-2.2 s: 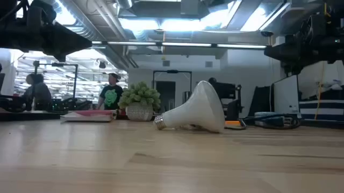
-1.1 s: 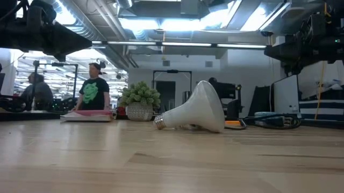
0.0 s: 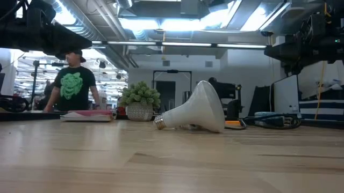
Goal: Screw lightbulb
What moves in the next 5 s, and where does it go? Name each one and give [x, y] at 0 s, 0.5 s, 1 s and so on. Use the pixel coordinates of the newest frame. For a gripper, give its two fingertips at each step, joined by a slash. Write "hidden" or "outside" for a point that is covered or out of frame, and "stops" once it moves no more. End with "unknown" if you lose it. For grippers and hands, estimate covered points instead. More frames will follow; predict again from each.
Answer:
robot's left gripper: [92, 45]/[92, 45] [93, 41]/[93, 41] [92, 27]/[92, 27] [100, 30]/[100, 30] [123, 11]/[123, 11] [160, 15]/[160, 15] [166, 35]/[166, 35] [163, 46]/[165, 39] [164, 64]/[166, 53] [183, 101]/[187, 97] [170, 117]/[173, 116]

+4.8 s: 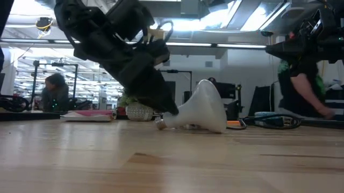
white light bulb: [198, 110] [199, 111] [201, 111] [203, 110] [205, 110] [208, 110] [216, 98] [227, 60] [223, 36] [223, 38] [209, 43]
robot's left gripper: [173, 115]/[175, 114] [170, 118]/[172, 117] [167, 128]/[169, 125] [176, 127]/[179, 124] [187, 127]/[189, 122] [190, 122]/[192, 118] [196, 113]/[199, 108] [214, 77]/[217, 68] [214, 55]/[218, 46] [215, 54]/[219, 45] [214, 66]/[218, 58]
robot's right gripper: [270, 44]/[269, 45] [270, 44]/[269, 45] [270, 45]/[269, 45] [270, 45]/[269, 46] [271, 47]/[270, 48] [267, 59]/[267, 60] [266, 54]/[266, 55] [266, 32]/[265, 33] [262, 34]/[261, 35] [242, 46]/[242, 47] [213, 38]/[213, 39]

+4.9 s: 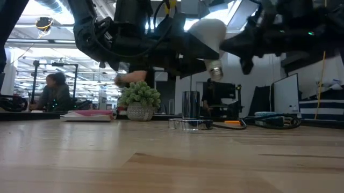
white light bulb: [209, 42] [206, 44] [209, 41] [211, 39] [213, 37] [216, 35] [214, 38] [212, 41] [212, 42] [213, 31] [213, 33]
robot's left gripper: [214, 66]/[219, 58] [214, 66]/[218, 58] [214, 65]/[219, 58] [214, 64]/[219, 56] [215, 59]/[219, 52] [215, 58]/[219, 51] [214, 59]/[219, 52] [214, 60]/[219, 52] [214, 61]/[220, 51] [219, 54]/[225, 44] [219, 51]/[224, 45]
robot's right gripper: [219, 36]/[219, 37] [218, 60]/[217, 61] [218, 57]/[218, 58] [216, 55]/[216, 56] [214, 53]/[214, 54] [213, 50]/[213, 51] [212, 50]/[212, 51] [212, 50]/[212, 51] [212, 50]/[212, 51] [207, 46]/[207, 47] [208, 50]/[208, 51]

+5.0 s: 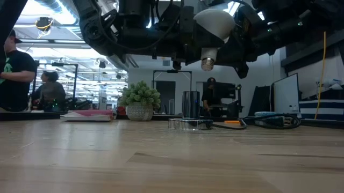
white light bulb: [213, 33] [211, 31] [193, 28] [184, 38] [170, 49] [162, 35] [182, 46] [192, 57] [196, 63] stops
robot's left gripper: [219, 51]/[224, 45] [215, 46]/[221, 40] [193, 46]/[197, 41] [176, 62]/[181, 57] [163, 76]/[169, 72] [168, 57]/[173, 50] [193, 65]/[199, 59] [198, 72]/[204, 67] [200, 80]/[206, 76] stops
robot's right gripper: [208, 50]/[208, 51] [216, 45]/[216, 46] [228, 54]/[228, 54] [229, 55]/[229, 56] [229, 55]/[229, 56] [227, 54]/[227, 54] [227, 54]/[227, 55] [227, 54]/[227, 55] [226, 53]/[226, 54] [221, 48]/[222, 49] [208, 57]/[209, 58]

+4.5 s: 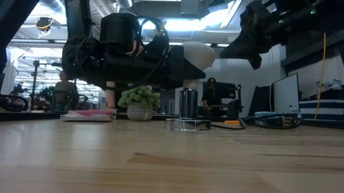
robot's left gripper: [200, 80]/[206, 77] [200, 82]/[206, 79] [199, 90]/[205, 88] [198, 90]/[205, 88] [199, 90]/[205, 88] [199, 90]/[205, 87] [199, 90]/[205, 87] [199, 90]/[205, 87] [199, 84]/[206, 81] [192, 85]/[198, 80] [193, 82]/[199, 77]
robot's right gripper: [221, 48]/[222, 49] [208, 57]/[209, 58] [217, 73]/[218, 74] [214, 68]/[214, 68] [213, 24]/[213, 24] [192, 21]/[192, 22] [187, 39]/[188, 40] [191, 39]/[191, 40] [192, 44]/[192, 45] stops

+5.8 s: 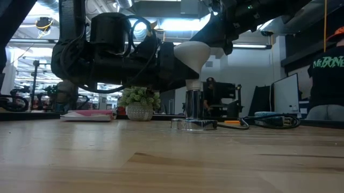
robot's left gripper: [194, 79]/[200, 74] [195, 80]/[200, 76] [195, 80]/[200, 76] [195, 79]/[200, 76] [195, 82]/[200, 79] stops
robot's right gripper: [193, 45]/[193, 46] [191, 42]/[191, 43] [193, 37]/[193, 38] [199, 37]/[199, 37] [201, 36]/[201, 36] [217, 29]/[217, 30] [230, 89]/[230, 89] [228, 120]/[228, 119] [206, 106]/[206, 107] [207, 94]/[207, 94] [219, 110]/[219, 109]

